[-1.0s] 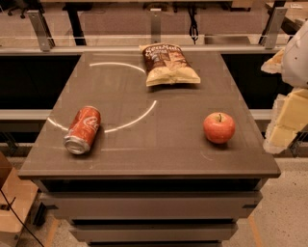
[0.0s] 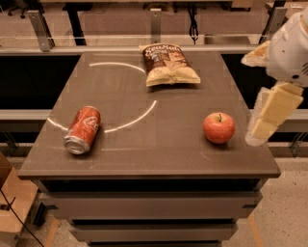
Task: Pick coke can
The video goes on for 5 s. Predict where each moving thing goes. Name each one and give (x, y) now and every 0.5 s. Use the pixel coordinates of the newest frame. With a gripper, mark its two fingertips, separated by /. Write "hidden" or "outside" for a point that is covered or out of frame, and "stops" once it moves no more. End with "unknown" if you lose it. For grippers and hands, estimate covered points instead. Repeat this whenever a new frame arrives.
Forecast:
robot gripper: (252, 141)/(243, 61) (231, 134)/(224, 54) (224, 132)/(217, 51) (204, 132)/(196, 51) (168, 135)/(157, 58) (133, 143)/(126, 70) (116, 147)/(112, 76) (108, 148)/(107, 79) (96, 150)/(105, 85) (87, 150)/(101, 91) (79, 152)/(95, 97)

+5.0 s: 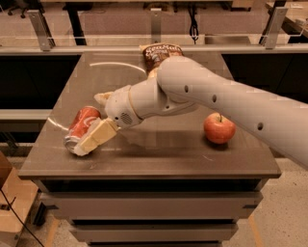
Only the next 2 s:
red coke can: (82, 130) (82, 130) (80, 131) (83, 120) (86, 104)
robot gripper: (79, 152)/(95, 97) (75, 154)/(91, 103) (72, 151)/(85, 109) (76, 141)/(86, 99) (83, 126)/(88, 82)

